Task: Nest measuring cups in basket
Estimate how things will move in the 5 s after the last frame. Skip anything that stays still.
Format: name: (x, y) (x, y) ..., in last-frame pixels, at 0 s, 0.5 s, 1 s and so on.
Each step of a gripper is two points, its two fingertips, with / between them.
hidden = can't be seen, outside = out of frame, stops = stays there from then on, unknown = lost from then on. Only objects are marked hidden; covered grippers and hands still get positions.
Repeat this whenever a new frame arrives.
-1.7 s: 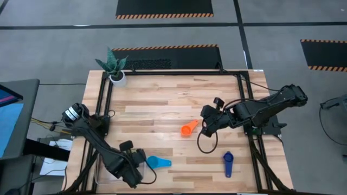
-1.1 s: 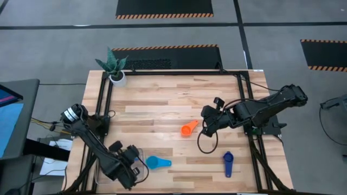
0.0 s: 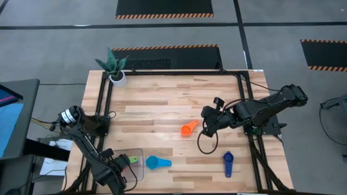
robot's left gripper: (117, 167)/(117, 167) (117, 170)/(117, 170) (146, 143)/(146, 143) (154, 119)/(154, 119) (160, 117)/(160, 117) (147, 121)/(147, 121) (127, 127)/(127, 127) (121, 121)/(121, 121) (124, 121)/(124, 121) stops
robot's right gripper: (201, 116)/(202, 115) (201, 116)/(202, 115) (201, 116)/(201, 115) (200, 116)/(200, 115) (200, 114)/(200, 113) (191, 116)/(191, 115) (168, 127)/(168, 126) (160, 133)/(160, 132) (162, 146)/(162, 145) (160, 159)/(160, 157) (159, 159)/(159, 156)

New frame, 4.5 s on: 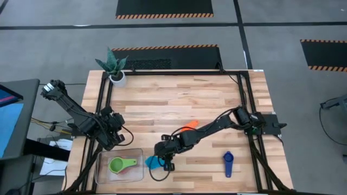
robot's left gripper: (124, 123)/(124, 123) (125, 123)/(125, 123) (125, 123)/(125, 123) (135, 127)/(135, 127) (156, 128)/(156, 128) (164, 126)/(164, 126) (172, 145)/(172, 145) (183, 158)/(184, 160) (173, 156)/(174, 161) (167, 153)/(167, 163) (159, 151)/(158, 161)
robot's right gripper: (160, 159)/(160, 157) (159, 159)/(159, 156) (160, 159)/(160, 153) (178, 151)/(180, 147) (201, 122)/(202, 118) (216, 99)/(219, 96) (209, 117)/(212, 114) (210, 123)/(212, 120) (211, 129)/(213, 126) stops

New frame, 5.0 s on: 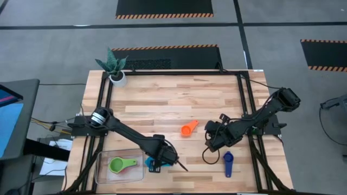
light blue measuring cup: (157, 162) (157, 162) (160, 162) (161, 164) (161, 165) (169, 161) (163, 159) (143, 161) (123, 163) (118, 164) (119, 164)
robot's left gripper: (159, 151)/(158, 161) (158, 151)/(156, 160) (161, 150)/(159, 159) (162, 150)/(159, 158) (162, 153)/(159, 158) (164, 156)/(164, 156) (168, 147)/(168, 147) (135, 162)/(135, 162) (111, 156)/(111, 156) (108, 162)/(108, 162) (112, 160)/(112, 160)

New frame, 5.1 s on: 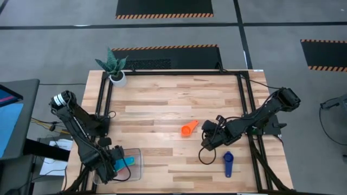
orange measuring cup: (189, 128) (189, 128) (189, 128) (189, 128) (189, 128) (183, 131) (162, 131) stops
robot's left gripper: (113, 160)/(113, 160) (114, 158)/(114, 160) (120, 163)/(121, 167) (155, 133)/(157, 137) (161, 131)/(163, 134) (159, 130)/(161, 134) (157, 128)/(159, 132) (152, 123)/(154, 127) (151, 120)/(154, 124) (147, 122)/(150, 124) (151, 118)/(153, 121)
robot's right gripper: (205, 132)/(207, 129) (205, 132)/(207, 129) (205, 132)/(207, 129) (198, 132)/(200, 128) (188, 123)/(189, 120) (189, 130)/(190, 128) (183, 139)/(184, 137) (185, 147)/(186, 145) (185, 152)/(185, 150) (198, 121)/(199, 118) (213, 119)/(213, 119)

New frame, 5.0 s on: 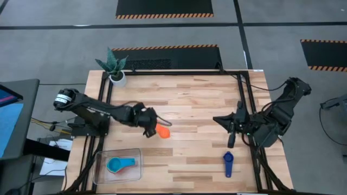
orange measuring cup: (161, 130) (161, 130) (161, 130) (160, 134) (159, 137) (159, 139) (159, 139) (159, 139) (159, 139) (161, 145) (168, 171)
robot's left gripper: (151, 118)/(153, 121) (153, 119)/(154, 122) (157, 123)/(157, 123) (152, 126)/(152, 126) (154, 124)/(154, 124) (147, 133)/(147, 135) (150, 132)/(149, 138) (149, 132)/(147, 138) (149, 133)/(148, 140) (150, 135)/(150, 139) (149, 138)/(149, 138)

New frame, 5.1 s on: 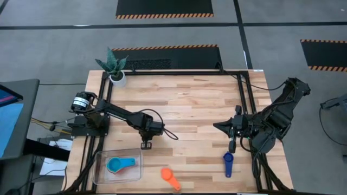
orange measuring cup: (170, 178) (170, 178) (170, 178) (170, 178) (170, 178) (170, 178) (167, 169) (164, 160) (161, 152) (160, 148) (160, 147)
robot's left gripper: (150, 138)/(150, 138) (168, 139)/(168, 139) (162, 151)/(162, 152) (142, 140)/(142, 141) stops
robot's right gripper: (214, 126)/(214, 125) (214, 124)/(214, 124) (202, 143)/(202, 143) (178, 163)/(178, 162) (169, 180)/(169, 180) (172, 180)/(172, 180) (170, 183)/(170, 183) (166, 169)/(166, 169) (162, 153)/(163, 153) (165, 150)/(165, 149) (185, 149)/(186, 148)

